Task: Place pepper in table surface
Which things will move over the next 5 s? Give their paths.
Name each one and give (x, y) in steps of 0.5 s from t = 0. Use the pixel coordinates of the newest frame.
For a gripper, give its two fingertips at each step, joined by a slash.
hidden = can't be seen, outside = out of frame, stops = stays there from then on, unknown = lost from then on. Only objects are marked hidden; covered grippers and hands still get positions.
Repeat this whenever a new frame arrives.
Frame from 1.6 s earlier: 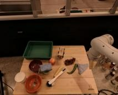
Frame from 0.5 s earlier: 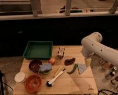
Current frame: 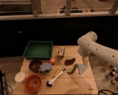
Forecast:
robot gripper: (77, 54)/(86, 65) (75, 55)/(84, 67) (73, 56)/(83, 69) (72, 59)/(82, 71) (71, 62)/(81, 73) (69, 65)/(79, 74) (68, 68)/(78, 76) (67, 70)/(77, 77) (67, 70)/(78, 76) stops

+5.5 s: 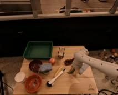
green chili pepper: (73, 69) (74, 69) (74, 68) (75, 67) (75, 67) (76, 66) (76, 66) (75, 67) (75, 68) (74, 70) (71, 73)
folded gray-blue cloth: (83, 68) (83, 68) (84, 68) (84, 69) (85, 69) stops
robot gripper: (72, 71)/(76, 74) (72, 70)/(76, 73) (73, 69)/(77, 73) (74, 69)/(77, 72) (74, 68)/(78, 71) (75, 67)/(78, 70) (75, 67)/(79, 69) (74, 68)/(78, 70) (73, 69)/(77, 71) (72, 70)/(76, 73) (70, 73)/(73, 75)

